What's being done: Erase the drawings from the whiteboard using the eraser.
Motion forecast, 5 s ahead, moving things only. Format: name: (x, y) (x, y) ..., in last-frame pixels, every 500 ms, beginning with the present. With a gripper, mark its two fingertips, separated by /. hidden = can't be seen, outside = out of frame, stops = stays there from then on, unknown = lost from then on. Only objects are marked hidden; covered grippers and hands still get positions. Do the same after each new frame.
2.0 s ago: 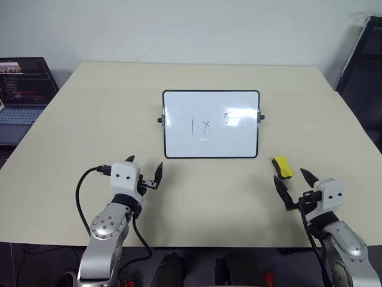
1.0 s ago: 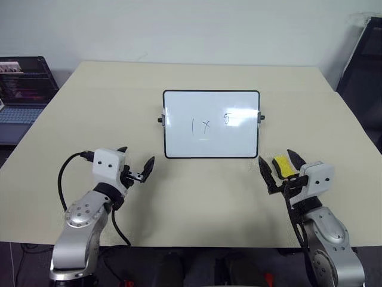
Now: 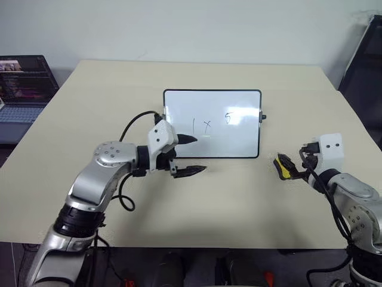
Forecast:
yellow and black eraser: (283, 167) (283, 167) (283, 167) (276, 161) (260, 147) (226, 111) (230, 112) (227, 121) (226, 123) (226, 126) (227, 126)
left gripper: (198, 140)/(207, 167) (208, 142)/(217, 170) (210, 144)/(219, 172) (198, 144)/(209, 170) (170, 142)/(187, 162) (173, 130)/(192, 148) (189, 119)/(207, 139) (190, 123)/(207, 143) (187, 132)/(205, 151) stops
right gripper: (278, 154)/(303, 148) (270, 159)/(294, 152) (270, 160)/(289, 153) (265, 156)/(279, 151) (248, 145)/(262, 141) (215, 110)/(228, 104) (221, 112)/(233, 106) (220, 123)/(230, 117) (219, 124)/(230, 118) (219, 127)/(230, 121) (220, 127)/(231, 121)

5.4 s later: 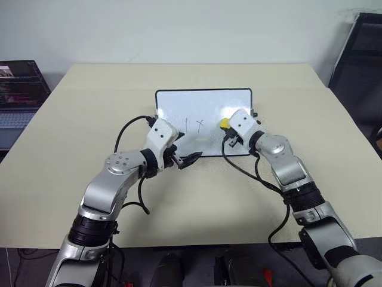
yellow and black eraser: (229, 126) (234, 135) (220, 130) (212, 123) (211, 125) (211, 129) (212, 126) (215, 131) (217, 136) (222, 123) (231, 136)
left gripper: (185, 134)/(203, 152) (157, 131)/(180, 142) (151, 133)/(174, 143) (157, 131)/(180, 142) (159, 133)/(182, 144) (159, 137)/(181, 147) (160, 139)/(181, 149) (161, 138)/(183, 149) (163, 137)/(185, 148) (164, 135)/(185, 146) (153, 128)/(176, 138)
right gripper: (221, 127)/(232, 121) (221, 135)/(234, 127) (207, 130)/(218, 121) (203, 125)/(212, 115) (204, 129)/(211, 119) (205, 133)/(211, 123) (206, 130)/(213, 120) (209, 135)/(215, 125) (212, 140)/(218, 130) (213, 126)/(223, 115) (219, 135)/(232, 128)

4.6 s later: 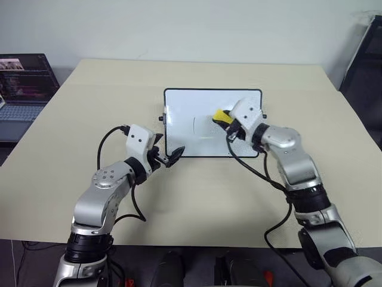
yellow and black eraser: (224, 118) (233, 141) (216, 143) (201, 117) (198, 112) (196, 115) (194, 115) (195, 125) (206, 138) (235, 145) (265, 152)
left gripper: (164, 134)/(185, 146) (150, 126)/(174, 136) (140, 128)/(165, 135) (147, 134)/(171, 143) (153, 136)/(176, 147) (156, 138)/(178, 149) (157, 137)/(179, 148) (159, 136)/(181, 147) (168, 136)/(189, 149) (188, 136)/(206, 154) (208, 137)/(222, 160)
right gripper: (213, 120)/(224, 110) (220, 138)/(233, 132) (203, 142)/(215, 135) (193, 121)/(202, 111) (192, 116)/(198, 105) (190, 120)/(193, 109) (189, 120)/(191, 108) (191, 131)/(191, 119) (202, 143)/(202, 132) (229, 148)/(235, 139) (255, 152)/(267, 146)

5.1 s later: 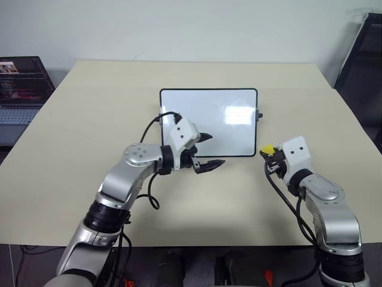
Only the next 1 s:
yellow and black eraser: (270, 153) (278, 162) (278, 161)
left gripper: (213, 137)/(226, 161) (233, 153)/(241, 180) (232, 155)/(241, 182)
right gripper: (261, 153)/(274, 148) (269, 157)/(281, 152) (266, 153)/(289, 148)

